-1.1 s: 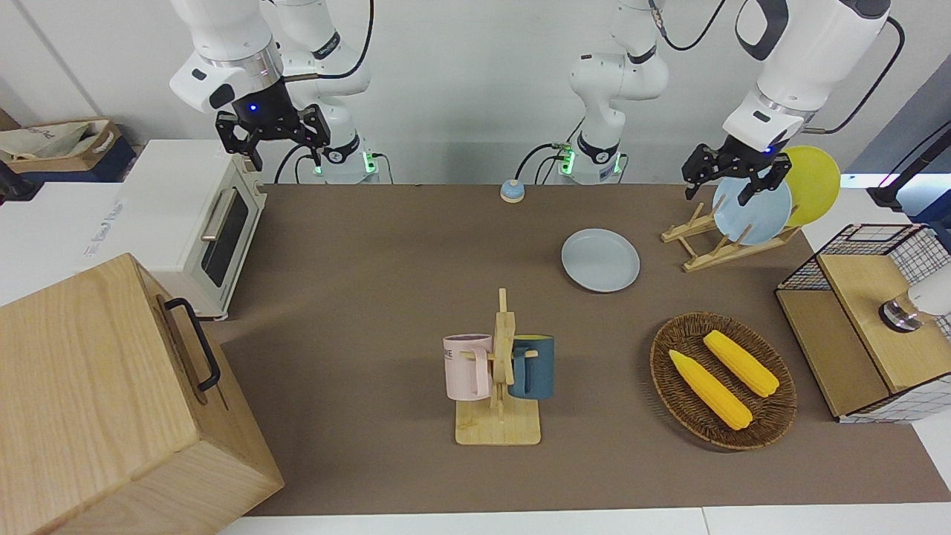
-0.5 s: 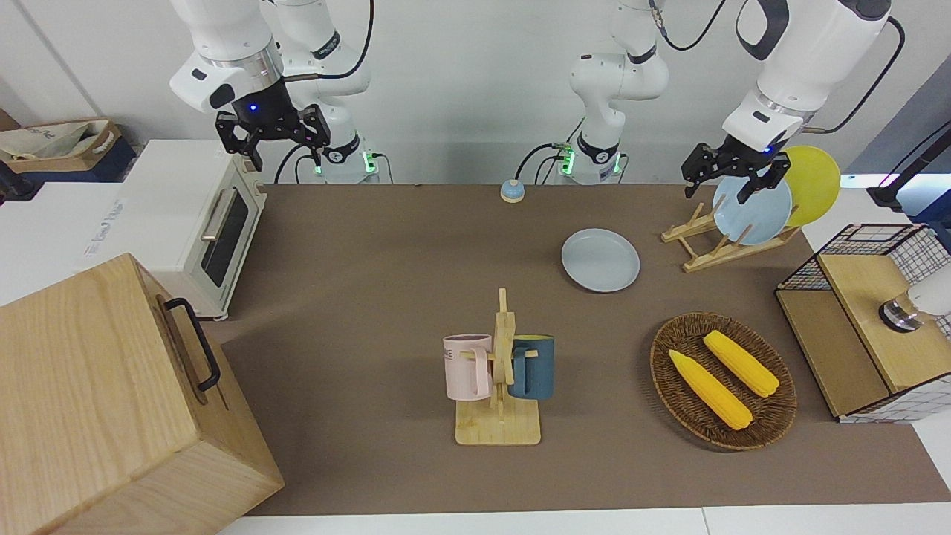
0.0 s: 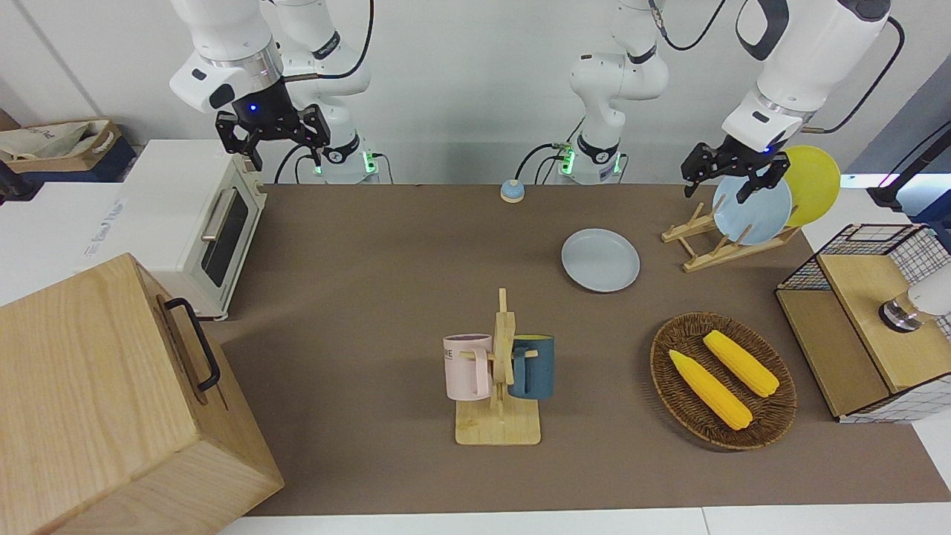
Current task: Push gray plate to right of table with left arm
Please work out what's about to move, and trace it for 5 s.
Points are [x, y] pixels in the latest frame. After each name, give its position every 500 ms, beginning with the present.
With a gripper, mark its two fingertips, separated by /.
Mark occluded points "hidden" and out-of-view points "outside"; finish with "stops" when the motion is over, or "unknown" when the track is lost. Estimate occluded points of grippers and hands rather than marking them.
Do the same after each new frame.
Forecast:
gray plate: [600, 260] [600, 260] [600, 260] [600, 260] [600, 260] [600, 260] [600, 260] [600, 260] [599, 260] [583, 261] [544, 261]
robot's left gripper: [688, 193]/[736, 198] [677, 198]/[722, 203] [659, 210]/[701, 214] [638, 226]/[675, 228] [625, 241]/[661, 242] [621, 253]/[655, 253] [627, 257]/[643, 257] [630, 259]/[638, 259] [632, 260]/[633, 260] [603, 260]/[603, 260] [558, 262]/[559, 262]

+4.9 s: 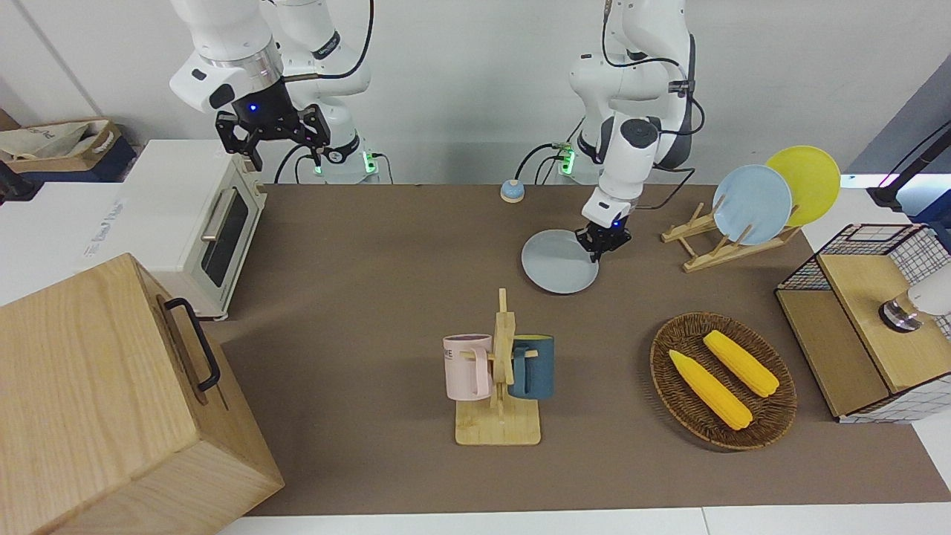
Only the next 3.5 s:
gray plate: [560, 262] [500, 259] [439, 257] [402, 259] [383, 261] stops
robot's left gripper: [570, 261]/[571, 261] [516, 260]/[517, 260] [474, 253]/[475, 253] [441, 253]/[442, 253] [417, 255]/[419, 254] [407, 260]/[440, 256] [464, 262]/[503, 260] [567, 239]/[610, 241]

